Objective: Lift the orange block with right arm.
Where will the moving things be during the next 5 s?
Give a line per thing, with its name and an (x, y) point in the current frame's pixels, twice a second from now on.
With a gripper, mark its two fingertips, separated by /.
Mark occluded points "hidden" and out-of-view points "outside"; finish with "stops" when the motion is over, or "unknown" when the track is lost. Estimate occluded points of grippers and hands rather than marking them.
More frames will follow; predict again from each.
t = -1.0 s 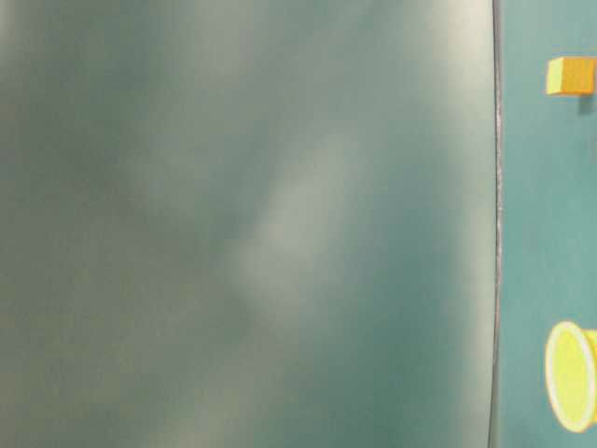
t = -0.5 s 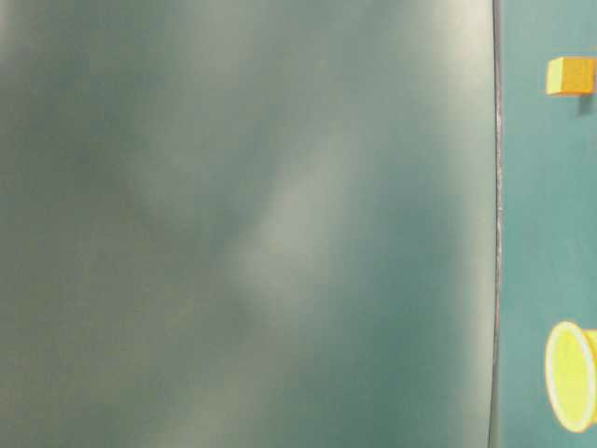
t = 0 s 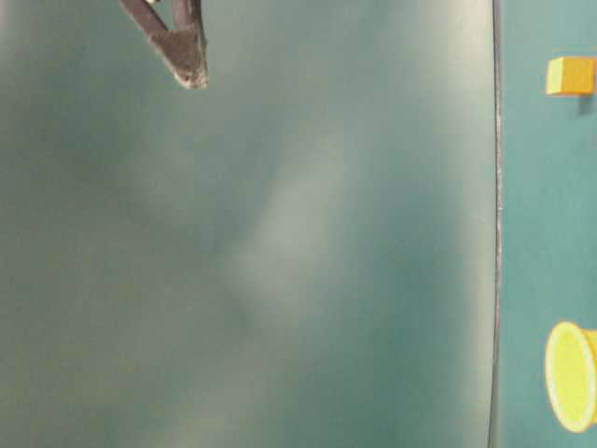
orange block: (571, 76) (571, 76) (571, 76) (571, 76) (571, 76) (571, 76) (571, 76) (571, 76) (570, 78) (566, 76) (521, 74)
black and white robot gripper: (191, 88)/(202, 86) (196, 124)/(213, 118) (247, 168)/(268, 145) (348, 165)/(349, 138) (438, 132)/(425, 108) (513, 96)/(494, 74) (549, 87)/(529, 72) (587, 85)/(566, 71) (590, 86)/(577, 75) (583, 84)/(573, 74) (537, 83)/(528, 73)

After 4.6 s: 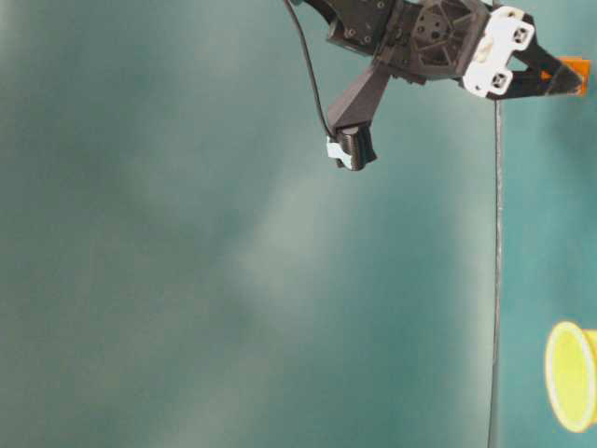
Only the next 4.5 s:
orange block: (565, 76) (511, 74) (456, 72) (403, 69) (349, 66) (329, 64) stops
black and white robot gripper: (582, 84)/(572, 74) (527, 83)/(517, 73) (471, 81)/(463, 71) (418, 79)/(411, 69) (365, 76)/(358, 66) (345, 74)/(339, 65) stops

